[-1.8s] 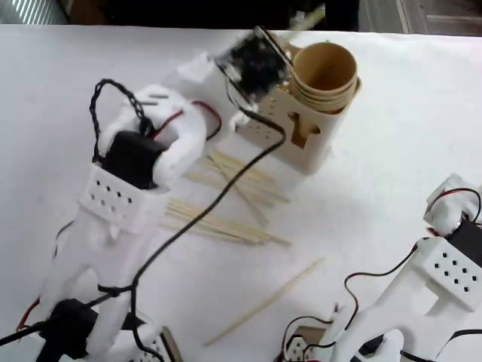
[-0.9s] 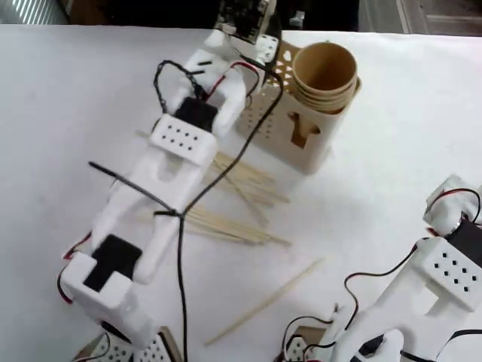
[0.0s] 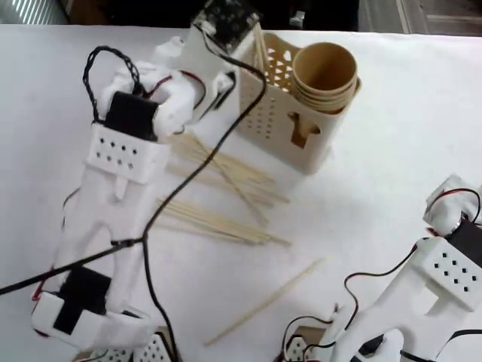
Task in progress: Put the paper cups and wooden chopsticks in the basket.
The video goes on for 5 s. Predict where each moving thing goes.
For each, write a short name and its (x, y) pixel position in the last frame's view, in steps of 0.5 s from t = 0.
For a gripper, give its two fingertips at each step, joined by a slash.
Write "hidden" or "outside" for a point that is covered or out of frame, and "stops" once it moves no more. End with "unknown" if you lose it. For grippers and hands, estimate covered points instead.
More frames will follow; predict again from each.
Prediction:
wooden chopstick: (183, 228) (183, 228) (183, 228) (183, 228) (187, 219) (200, 217) (202, 189) (211, 100) (222, 39) (241, 38) (260, 54)
left gripper: (217, 66)/(230, 78) (206, 130)/(212, 148) (206, 190)/(209, 210) (208, 216)/(209, 237) (210, 214)/(210, 229) (214, 215)/(213, 223) (213, 189)/(212, 195) (212, 97)/(215, 102) (219, 31)/(225, 34) (238, 22)/(249, 27) (242, 38)/(257, 44)
right gripper: (439, 204)/(444, 207) (436, 202)/(441, 206) (435, 202)/(441, 206) (435, 202)/(441, 206) (435, 202)/(441, 206) (435, 202)/(441, 206) (435, 202)/(441, 206) (435, 202)/(441, 206) (435, 202)/(441, 206) (435, 202)/(441, 206) (424, 203)/(429, 206)

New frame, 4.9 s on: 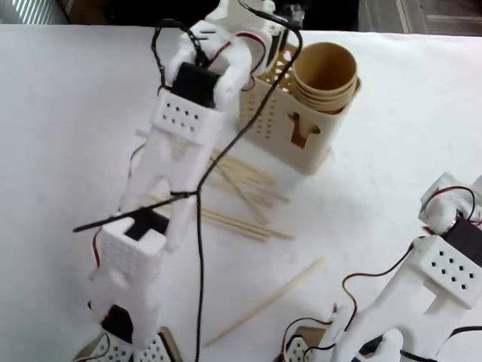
wooden chopstick: (260, 53) (262, 59) (264, 66) (266, 71) stops
left gripper: (257, 32)/(272, 38) (181, 61)/(197, 66) (106, 91)/(122, 94) (46, 126)/(63, 126) (59, 174)/(76, 171) (64, 186)/(80, 183) stops
right gripper: (435, 202)/(441, 206) (379, 206)/(385, 204) (322, 209)/(329, 203) (252, 216)/(260, 204) (202, 226)/(211, 209) (195, 226)/(204, 208) (197, 223)/(205, 208) (199, 221)/(207, 208) (199, 221)/(208, 208) (200, 218)/(206, 207) (206, 201)/(210, 194)

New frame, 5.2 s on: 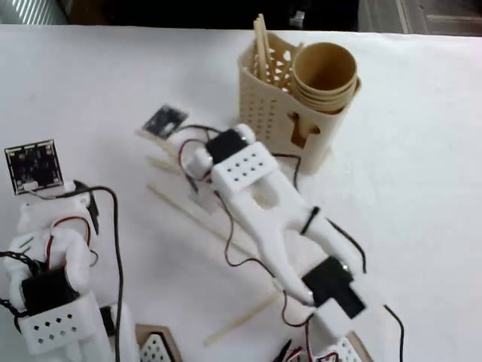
wooden chopstick: (230, 201) (247, 148) (264, 95) (275, 56) (263, 74) (256, 85) stops
wooden chopstick: (228, 176) (228, 176) (228, 176) (228, 176) (228, 176) (228, 176) (228, 176) (228, 176) (228, 177) (226, 178) (221, 187)
wooden chopstick: (209, 181) (209, 181) (209, 181) (209, 181) (209, 181) (209, 181) (209, 181) (209, 181) (209, 182) (208, 186) (210, 197)
left gripper: (63, 188)/(80, 185) (63, 188)/(80, 185) (63, 188)/(80, 185) (63, 189)/(80, 186) (63, 189)/(80, 186) (65, 188)/(82, 185) (70, 185)/(86, 183) (75, 183)/(91, 182) stops
right gripper: (209, 192)/(213, 185) (230, 134)/(235, 129) (251, 77)/(257, 74) (267, 32)/(276, 30) (264, 35)/(279, 33) (256, 58)/(273, 54) (237, 111)/(252, 103) (219, 164)/(232, 151) (205, 194)/(216, 178) (198, 188)/(209, 172) (201, 191)/(210, 178)

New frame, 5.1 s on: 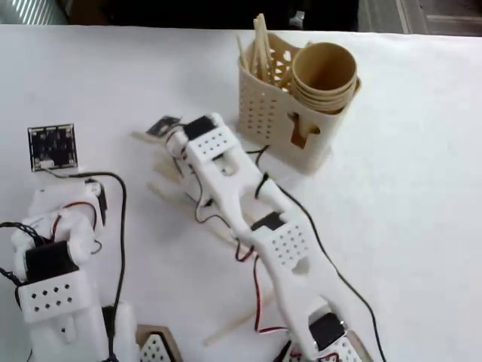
wooden chopstick: (220, 189) (220, 190) (221, 123) (222, 57) (276, 47) (275, 69) (276, 74) stops
left gripper: (77, 183)/(93, 182) (77, 183)/(93, 182) (77, 183)/(93, 182) (77, 183)/(93, 182) (77, 183)/(93, 182) (77, 183)/(93, 182) (75, 180)/(92, 179) (104, 169)/(118, 177) (144, 147)/(154, 162) (182, 138)/(187, 155) (193, 140)/(193, 155)
right gripper: (202, 192)/(211, 180) (206, 189)/(210, 182) (209, 118)/(215, 113) (212, 48)/(220, 44) (271, 32)/(279, 31) (264, 46)/(281, 44) (274, 98)/(292, 94) (300, 170)/(317, 167) (360, 175)/(377, 179) (369, 173)/(386, 178) (369, 173)/(386, 178)

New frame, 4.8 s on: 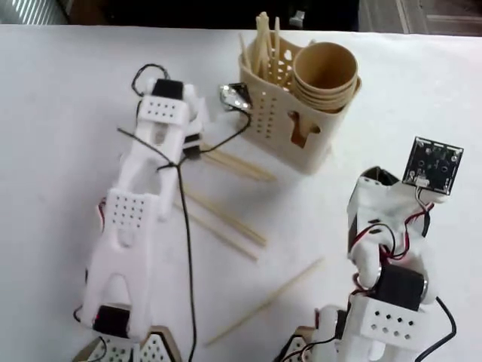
wooden chopstick: (194, 156) (188, 146) (188, 146) (183, 148) (177, 158) (175, 162) (175, 163) (174, 170) (185, 155) (206, 85) (206, 42)
wooden chopstick: (210, 155) (217, 145) (217, 145) (221, 139) stops
wooden chopstick: (220, 154) (224, 143) (224, 143) (225, 136) stops
left gripper: (191, 140)/(193, 158) (195, 140)/(194, 150) (194, 140)/(194, 150) (188, 142)/(188, 151) (182, 153)/(181, 162) (181, 154)/(182, 166) (186, 153)/(186, 167) (185, 164)/(184, 173) (182, 151)/(182, 158) (189, 93)/(192, 99) (200, 42)/(207, 44)

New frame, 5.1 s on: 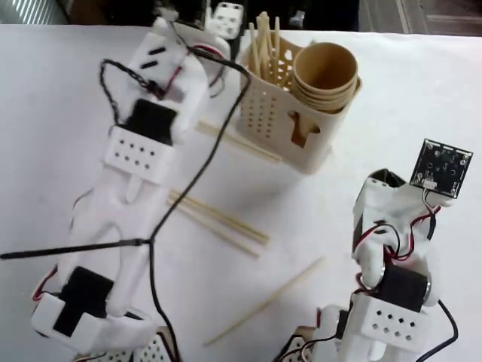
wooden chopstick: (201, 220) (201, 220) (201, 220) (201, 220) (201, 220) (201, 220) (201, 220) (201, 219) (200, 214) (207, 198) (222, 144)
wooden chopstick: (210, 211) (210, 211) (210, 211) (210, 211) (210, 211) (210, 211) (210, 211) (208, 213) (204, 216) (209, 200) (223, 144)
wooden chopstick: (205, 36) (252, 53) (268, 68) (261, 75) stops
left gripper: (202, 33)/(209, 35) (252, 40)/(259, 42) (259, 44)/(273, 49) (202, 30)/(220, 35) (124, 44)/(143, 47) (96, 100)/(115, 102) (69, 157)/(87, 156) (74, 177)/(92, 176) stops
right gripper: (376, 175)/(393, 179) (376, 175)/(393, 179) (376, 175)/(393, 179) (373, 175)/(390, 179) (347, 179)/(364, 180) (273, 203)/(288, 196) (200, 227)/(212, 212) (182, 219)/(193, 203) (190, 214)/(196, 206) (200, 198)/(205, 192) (217, 146)/(223, 140)

